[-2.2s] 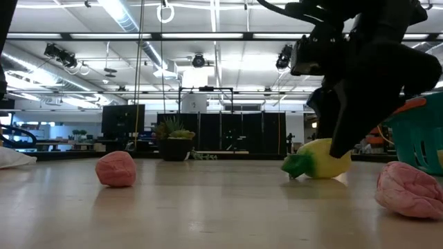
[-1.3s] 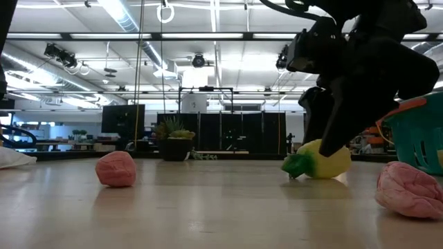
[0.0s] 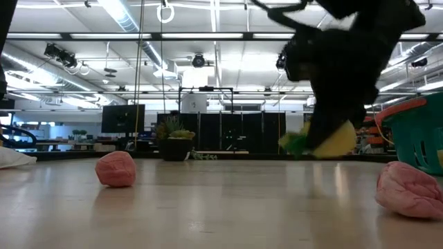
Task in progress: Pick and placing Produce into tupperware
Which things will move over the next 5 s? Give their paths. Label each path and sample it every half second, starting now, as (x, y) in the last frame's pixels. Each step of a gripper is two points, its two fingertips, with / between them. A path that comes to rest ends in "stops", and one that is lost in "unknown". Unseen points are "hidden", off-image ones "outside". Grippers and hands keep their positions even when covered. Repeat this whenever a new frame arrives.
yellow toy pineapple: (319, 140) (323, 33) (426, 70) hidden hidden hidden hidden hidden hidden hidden hidden
robot's left gripper: outside outside outside outside outside outside (159, 26)/(163, 15) (158, 80)/(169, 52) (108, 145)/(107, 133) (106, 186)/(104, 187) (123, 180)/(124, 178)
robot's right gripper: (308, 150)/(311, 156) (303, 40)/(311, 54) (414, 76)/(426, 83) outside outside outside outside/(407, 12) outside/(361, 1) outside/(352, 4) stops

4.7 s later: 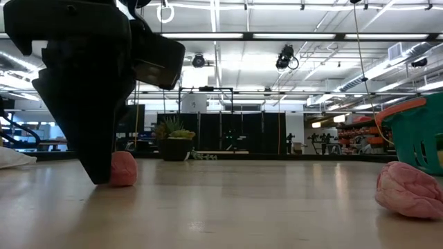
round pink toy fruit: (116, 169) (130, 163) (169, 129) (264, 104) (359, 79) (434, 66) (428, 101) (423, 136) (420, 157) stops
robot's left gripper: (109, 185)/(107, 186) (128, 179)/(131, 178) (168, 142)/(169, 140) outside outside (441, 64)/outside (427, 85)/outside (421, 78)/outside outside outside outside
robot's right gripper: outside/(352, 4) outside/(352, 4) outside/(352, 4) outside outside outside outside outside outside outside/(421, 34) (393, 27)/(349, 64)

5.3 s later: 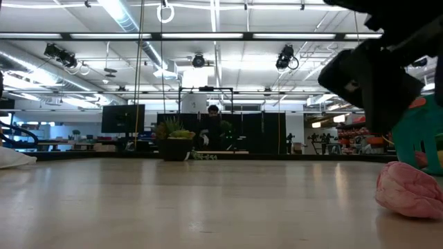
wrinkled pink toy produce: (410, 191) (406, 192) (408, 192) (402, 190) (344, 93) (344, 26) hidden hidden hidden hidden hidden
robot's right gripper: (439, 92)/(372, 121) outside/(378, 197) outside/(371, 181) (428, 188)/(386, 190) (307, 69)/(305, 72) (385, 40)/(385, 42) outside outside outside outside outside

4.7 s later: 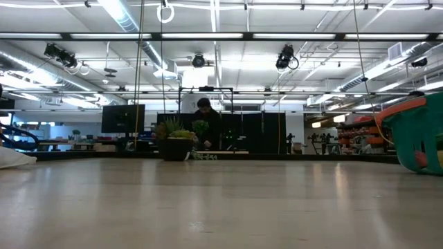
robot's left gripper: outside outside outside outside (116, 21)/(115, 19) (120, 62)/(120, 61) (120, 71)/(120, 70) stops
robot's right gripper: outside outside outside outside outside/(364, 11) (362, 45)/(353, 63) stops

